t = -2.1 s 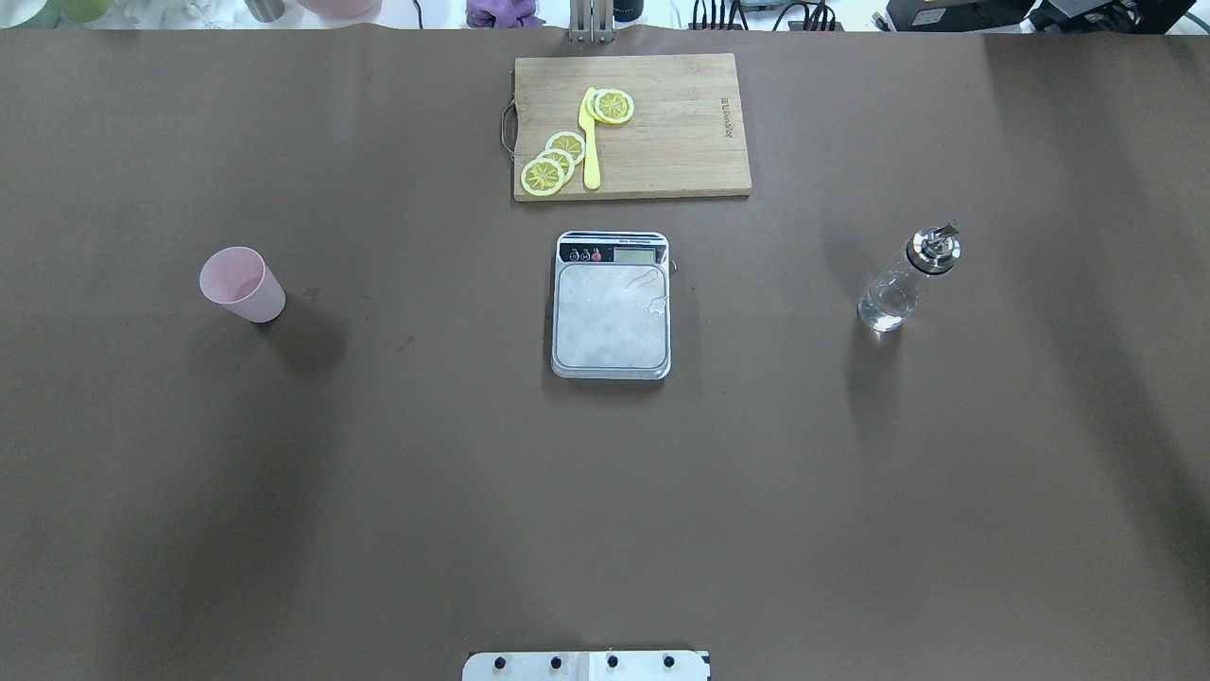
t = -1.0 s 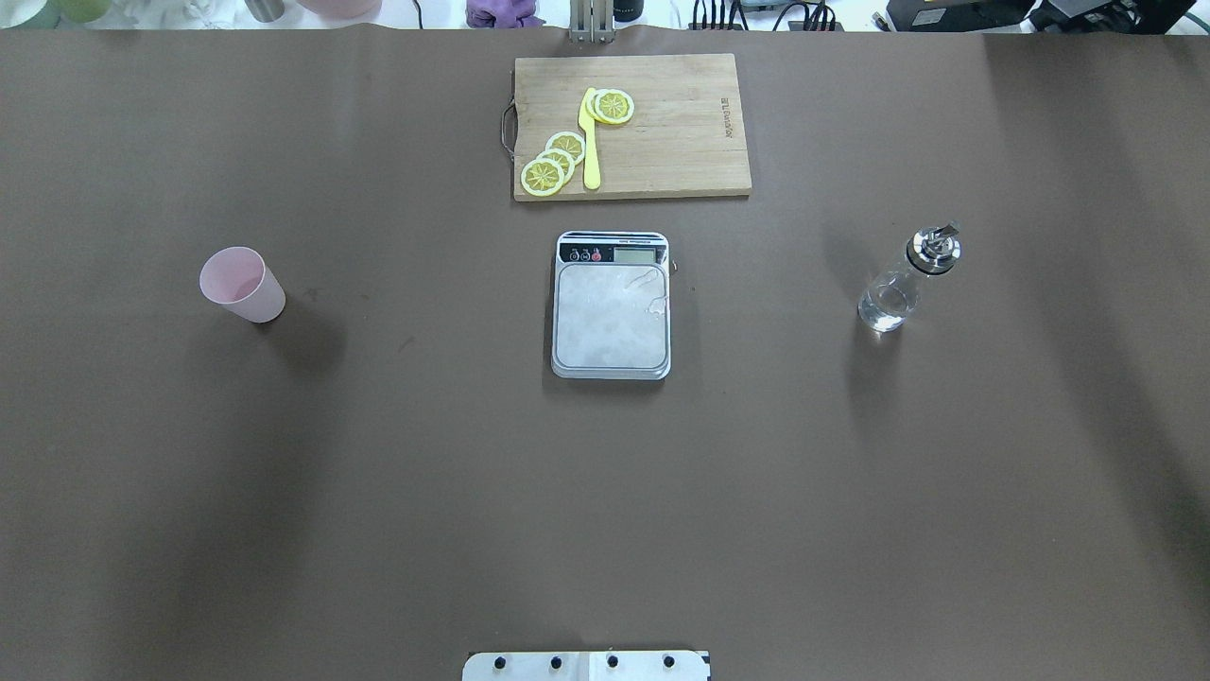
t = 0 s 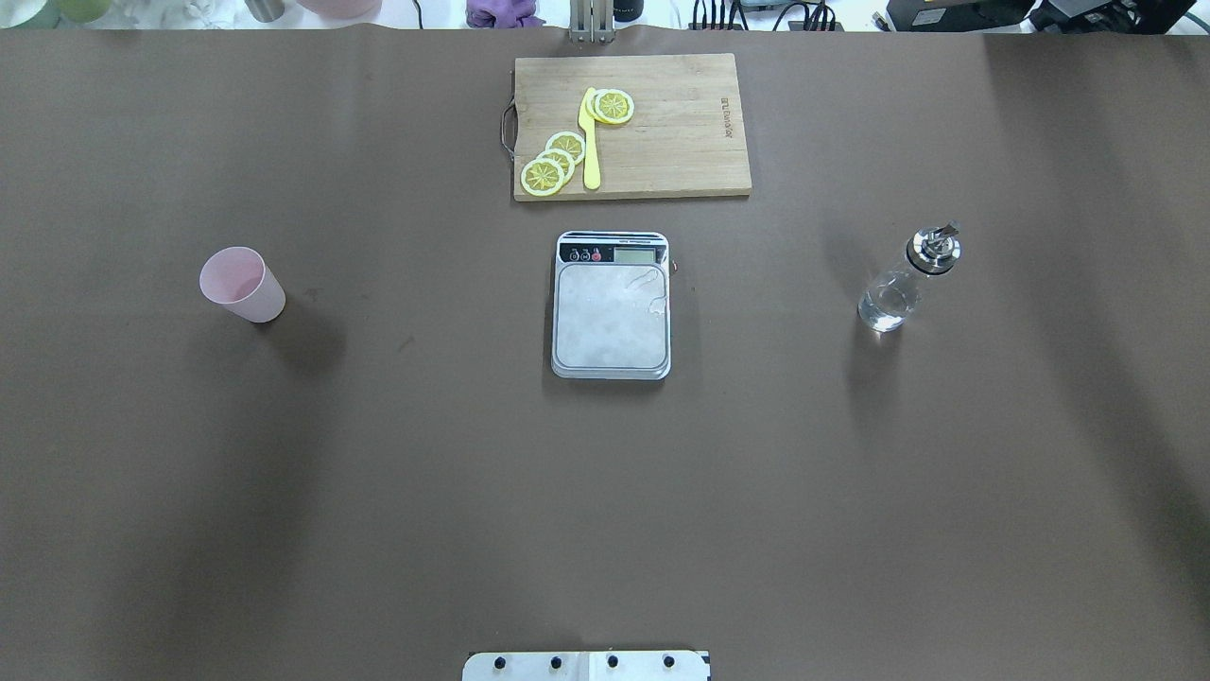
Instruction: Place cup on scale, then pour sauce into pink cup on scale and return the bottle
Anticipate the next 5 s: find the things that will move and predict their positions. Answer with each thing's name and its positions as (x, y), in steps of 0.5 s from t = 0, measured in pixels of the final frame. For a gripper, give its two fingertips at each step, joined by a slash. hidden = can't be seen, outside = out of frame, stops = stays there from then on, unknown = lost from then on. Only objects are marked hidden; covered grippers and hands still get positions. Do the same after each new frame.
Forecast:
robot's left gripper: outside outside outside outside outside (13, 205)/(101, 184) (119, 233)/(202, 218) (147, 252)/(222, 240) (163, 274)/(235, 266) (186, 284)/(232, 279) (203, 296)/(228, 293)

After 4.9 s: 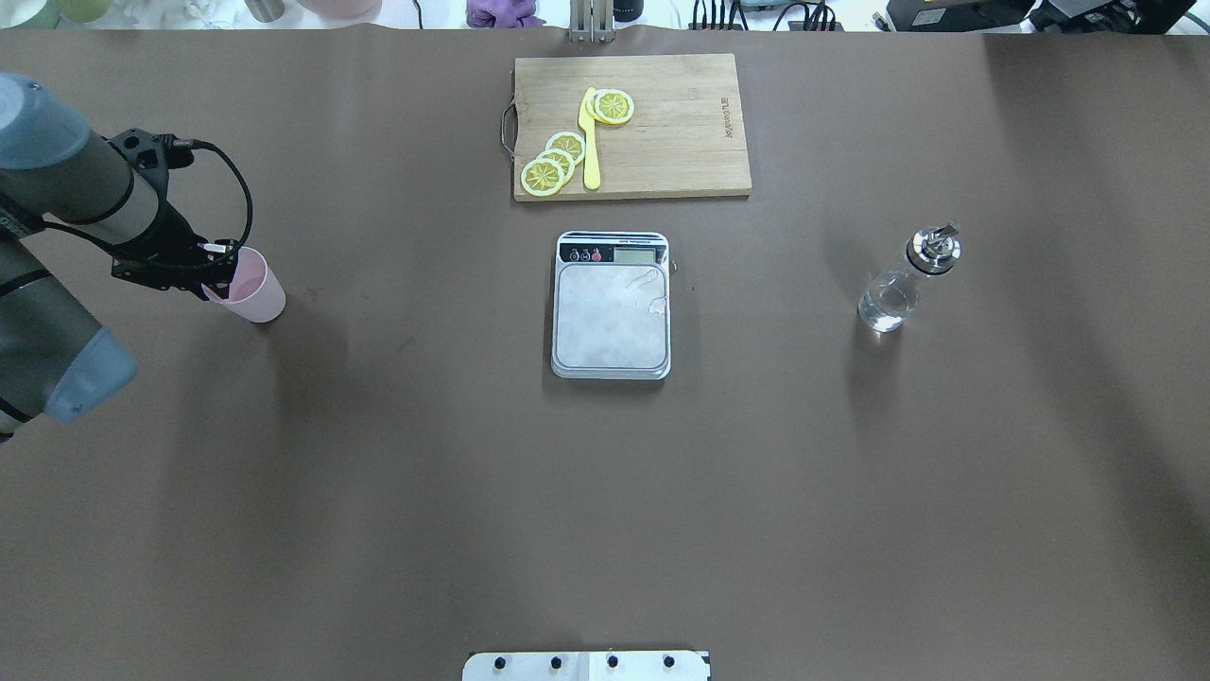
pink plastic cup: (242, 284) (241, 286) (252, 264) (346, 220) (483, 219) (582, 241) (611, 281) (611, 286) stops
robot's left gripper: (199, 294)/(232, 291) (211, 300)/(214, 299) (217, 275)/(220, 274) (308, 230)/(311, 229) (456, 235)/(459, 233) (562, 260)/(565, 259) (585, 301)/(588, 299) (588, 308)/(590, 306) (571, 313)/(600, 295) (528, 306)/(593, 264) (466, 310)/(538, 268)

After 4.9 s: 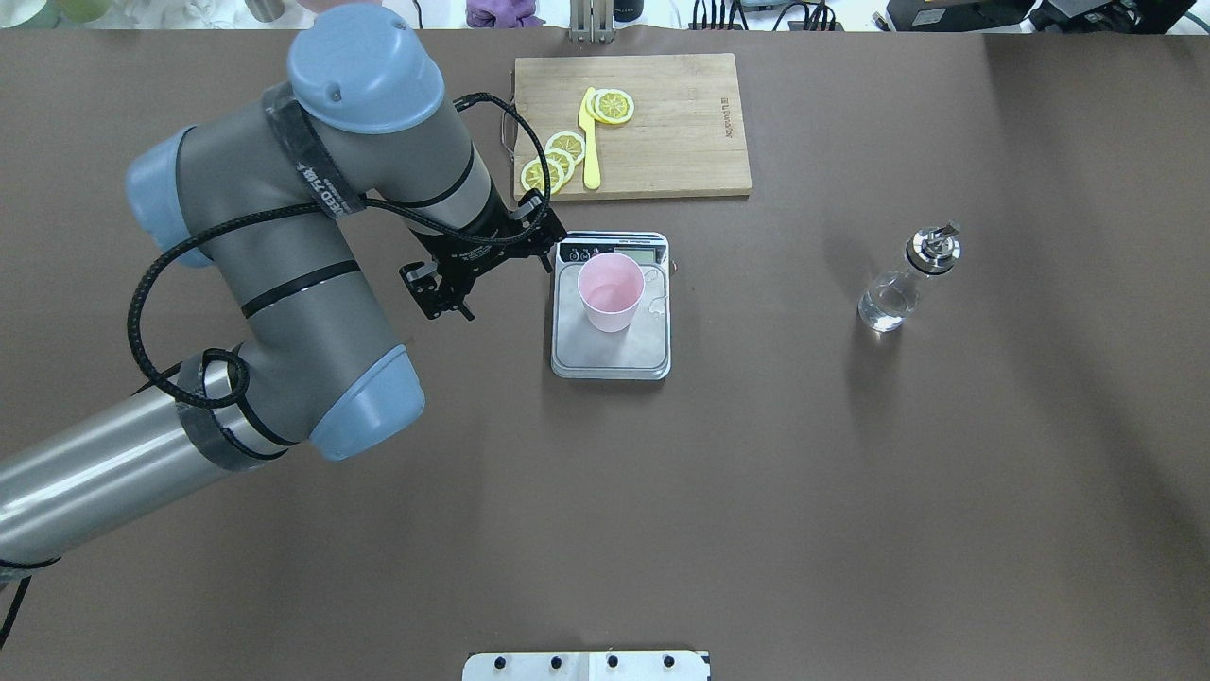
robot's left gripper: (472, 311)/(543, 268) (448, 312)/(520, 270) (438, 311)/(510, 270) stops
robot's right gripper: outside (1126, 282)/(1199, 272) (972, 315)/(1053, 307) (931, 328)/(1007, 318) (903, 326)/(976, 315) (900, 318)/(967, 307) (890, 311)/(955, 300) (870, 299)/(935, 289) (860, 294)/(924, 281) (858, 289)/(922, 276) (864, 282)/(925, 270)

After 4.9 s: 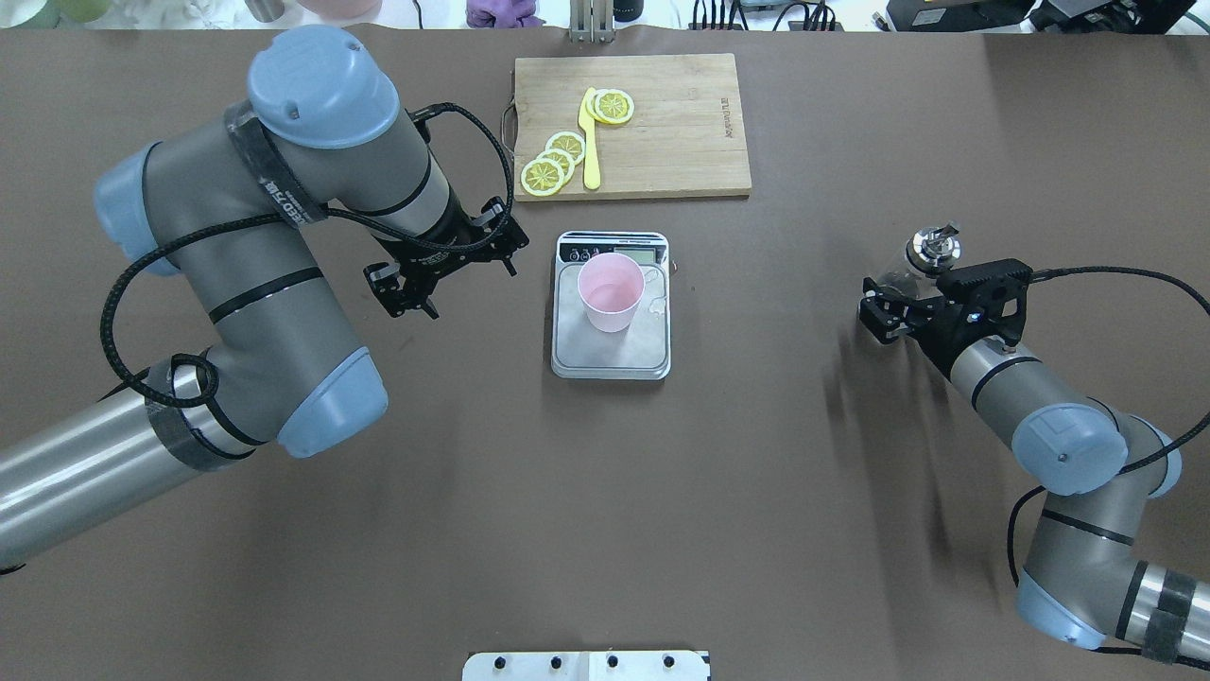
clear glass bottle with metal spout: (906, 280) (904, 277) (872, 211) (832, 139) (816, 128) (809, 144) (809, 179) (809, 210) (798, 218) (770, 229) (751, 238)
robot's left gripper: (436, 309)/(506, 271) (436, 309)/(506, 271) (436, 309)/(507, 271) (439, 308)/(509, 270) (440, 307)/(511, 269) (414, 280)/(486, 242) (371, 272)/(446, 238) (364, 272)/(439, 239) (351, 267)/(425, 234) (337, 265)/(412, 234) (335, 265)/(411, 234)
robot's right gripper: (864, 283)/(925, 271) (866, 275)/(911, 266) (848, 227)/(896, 216) (795, 150)/(851, 138) (777, 137)/(835, 122) (775, 160)/(831, 140) (784, 200)/(836, 171) (792, 221)/(831, 181) (793, 221)/(821, 179) (763, 232)/(782, 194) (753, 241)/(768, 205)

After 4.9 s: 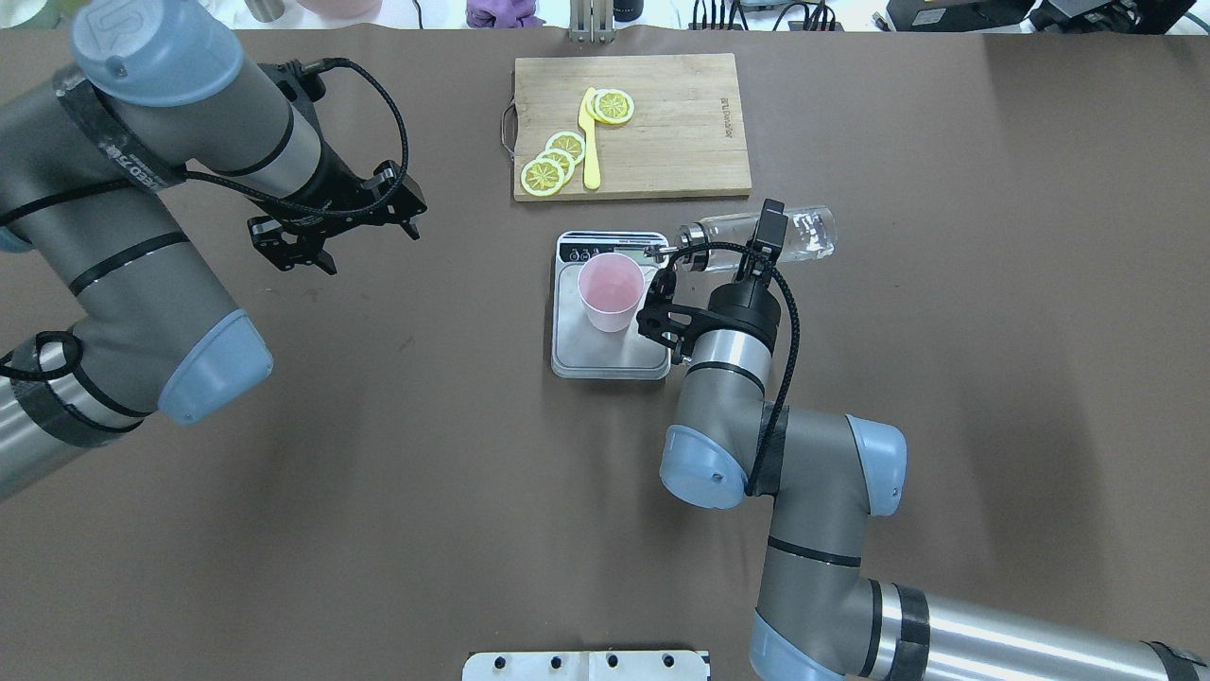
clear glass bottle with metal spout: (752, 238) (742, 237) (743, 232) (746, 228) (750, 225) (748, 228) (740, 235) (735, 231) (767, 231) (832, 233) (891, 235)
robot's right gripper: (755, 240)/(771, 203) (745, 238)/(758, 202) (748, 228)/(754, 191) (753, 224)/(755, 188) (760, 221)/(758, 186) (754, 223)/(759, 188) (740, 234)/(763, 201) (722, 227)/(764, 198) (743, 216)/(797, 195) (803, 228)/(859, 212) (854, 224)/(908, 215)

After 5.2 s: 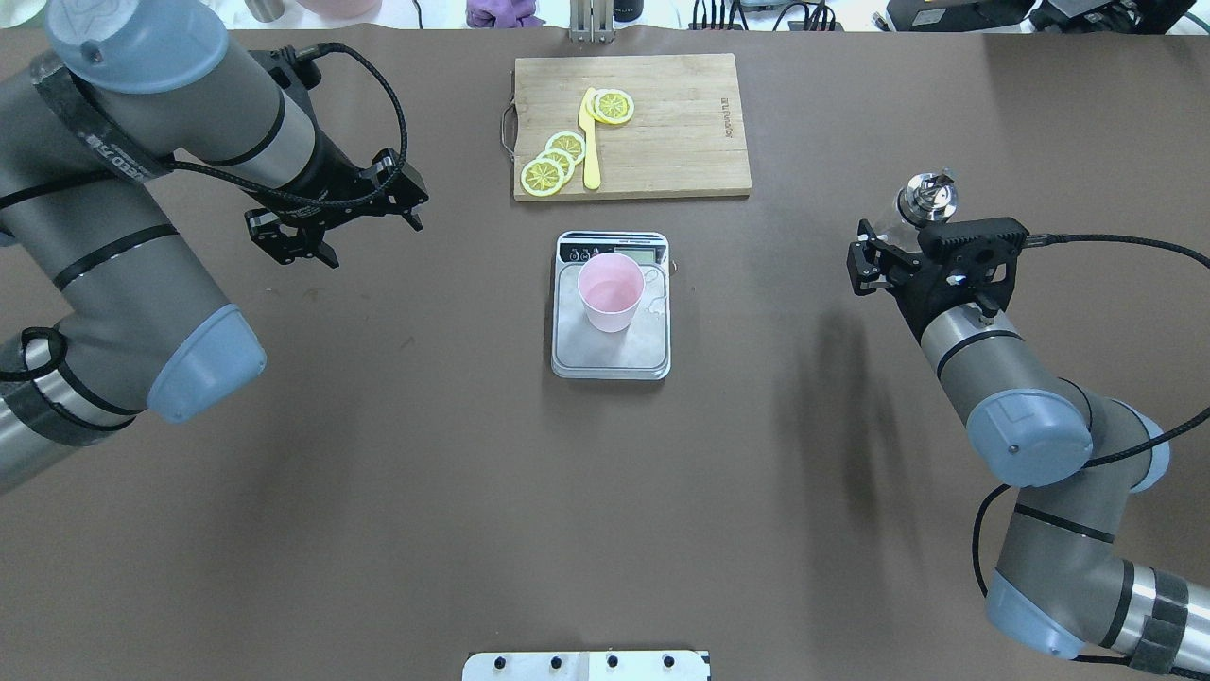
clear glass bottle with metal spout: (907, 235) (924, 246) (940, 257) stops
robot's right gripper: (864, 225)/(917, 219) (906, 239)/(956, 234) (908, 246)/(958, 242) (901, 255)/(949, 250) (903, 251)/(950, 246) (906, 252)/(953, 247) (906, 253)/(954, 248) (904, 250)/(955, 246) (899, 251)/(968, 246) (929, 264)/(999, 261) (962, 297)/(1036, 295)

